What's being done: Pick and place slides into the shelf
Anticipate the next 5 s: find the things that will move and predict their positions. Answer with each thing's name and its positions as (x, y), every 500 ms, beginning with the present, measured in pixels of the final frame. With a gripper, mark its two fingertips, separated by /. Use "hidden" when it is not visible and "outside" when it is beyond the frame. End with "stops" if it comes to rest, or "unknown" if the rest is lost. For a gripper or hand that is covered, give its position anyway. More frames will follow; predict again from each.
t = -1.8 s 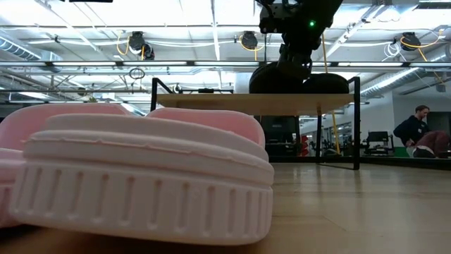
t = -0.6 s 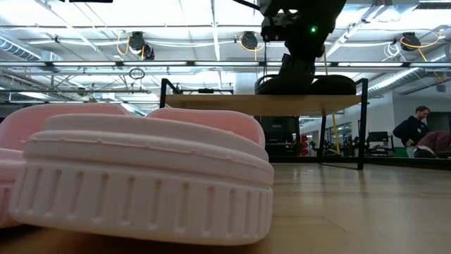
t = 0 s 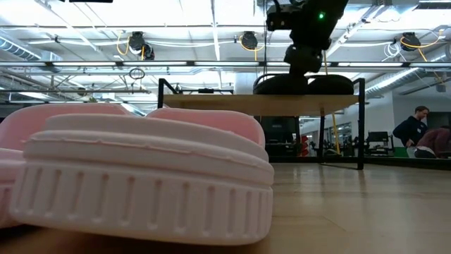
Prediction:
robot's left gripper: outside outside outside (114, 9)/outside (113, 44)/(96, 18) outside outside outside outside outside outside
robot's right gripper: (292, 80)/(294, 73) (291, 65)/(293, 61) (277, 1)/(277, 3) outside/(294, 2) (292, 11)/(285, 21) outside outside (225, 56)/(225, 55) (221, 104)/(223, 99) (216, 113)/(218, 107) (211, 107)/(215, 101)

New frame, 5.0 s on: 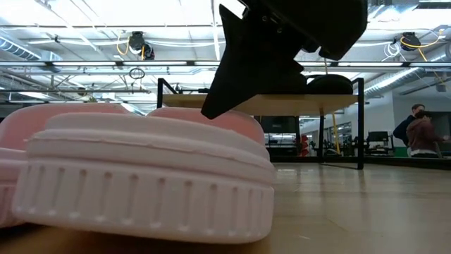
pink slide sandal: (147, 174) (160, 151) (173, 128) (201, 132) (211, 82) (214, 32) (215, 27) (223, 53) (227, 74) (229, 79) (230, 80)
robot's right gripper: (211, 107)/(215, 101) (220, 116)/(223, 110) (226, 129)/(228, 122) (217, 125)/(218, 123) (220, 108)/(220, 108) (218, 17)/(218, 17) (231, 23)/(231, 23) (231, 45)/(231, 45) (234, 69)/(234, 69) (238, 78)/(238, 78) (244, 80)/(244, 80)

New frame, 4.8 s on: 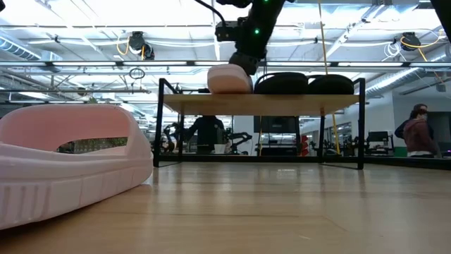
pink slide sandal: (60, 164) (60, 164) (60, 164) (60, 164) (60, 164) (60, 164) (60, 164) (60, 164) (60, 164) (60, 162) (62, 152)
robot's left gripper: outside outside outside outside outside outside (54, 45)/outside (81, 74)/(16, 58) (101, 113)/(76, 126) (107, 129)/(94, 150) (106, 129)/(101, 148)
robot's right gripper: (242, 79)/(243, 79) (245, 80)/(245, 80) (247, 82)/(247, 81) (245, 81)/(246, 78) (245, 64)/(247, 60) (237, 20)/(239, 17) outside outside outside stops

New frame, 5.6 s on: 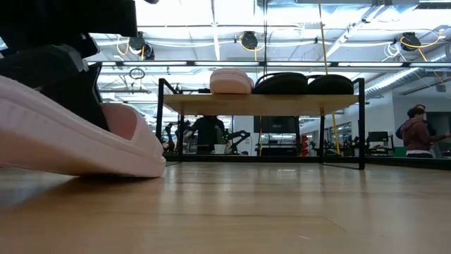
black slide sandal: (280, 84) (280, 84) (280, 84) (280, 85) (280, 85) (280, 85) (280, 85) (278, 86) (271, 86) (262, 87) (259, 87)
black slide sandal: (329, 85) (329, 85) (329, 85) (329, 86) (329, 86) (328, 86) (328, 86) (327, 86) (318, 87) (308, 88) (304, 88)
pink slide sandal: (231, 82) (231, 82) (231, 82) (231, 82) (232, 84) (232, 84) (232, 84) (231, 84) (224, 86) (215, 86) (212, 87)
pink slide sandal: (67, 133) (114, 47) (176, 26) (193, 55) (191, 68) (190, 63) (194, 67) (194, 75) (188, 80) (180, 80) (177, 78)
wooden shelf with black metal frame: (260, 121) (260, 121) (260, 121) (261, 121) (262, 121) (261, 121) (261, 121) (260, 122) (254, 122) (244, 123) (239, 123)
robot's left gripper: (110, 136)/(109, 137) (148, 30)/(148, 30) (182, 19)/(182, 19) (193, 58)/(193, 58) (191, 70)/(191, 70) (186, 57)/(186, 57) (193, 67)/(193, 67) (188, 84)/(188, 84) (183, 83)/(183, 83) (177, 80)/(177, 80) (174, 69)/(174, 69)

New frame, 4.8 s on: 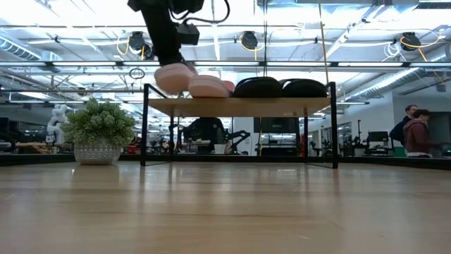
robot's left gripper: (175, 72)/(175, 72) (174, 73)/(174, 73) (179, 83)/(179, 83) (180, 88)/(180, 88) (179, 82)/(180, 86) (184, 68)/(185, 73) (183, 71)/(185, 76) (183, 75)/(185, 80) (180, 77)/(182, 82) (181, 78)/(184, 82) (179, 67)/(184, 78)

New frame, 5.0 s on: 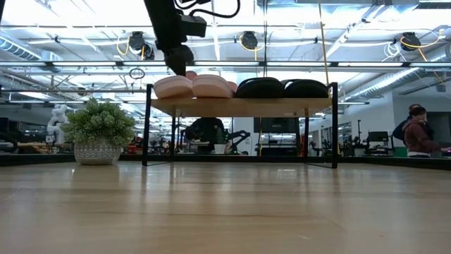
robot's left gripper: (179, 67)/(184, 78) (183, 30)/(191, 42) (191, 53)/(201, 52) (194, 74)/(203, 71) (189, 86)/(199, 82) (190, 98)/(199, 96) (184, 68)/(194, 63) (170, 75)/(180, 70) (165, 90)/(175, 86) (168, 54)/(179, 47) (176, 45)/(186, 40)

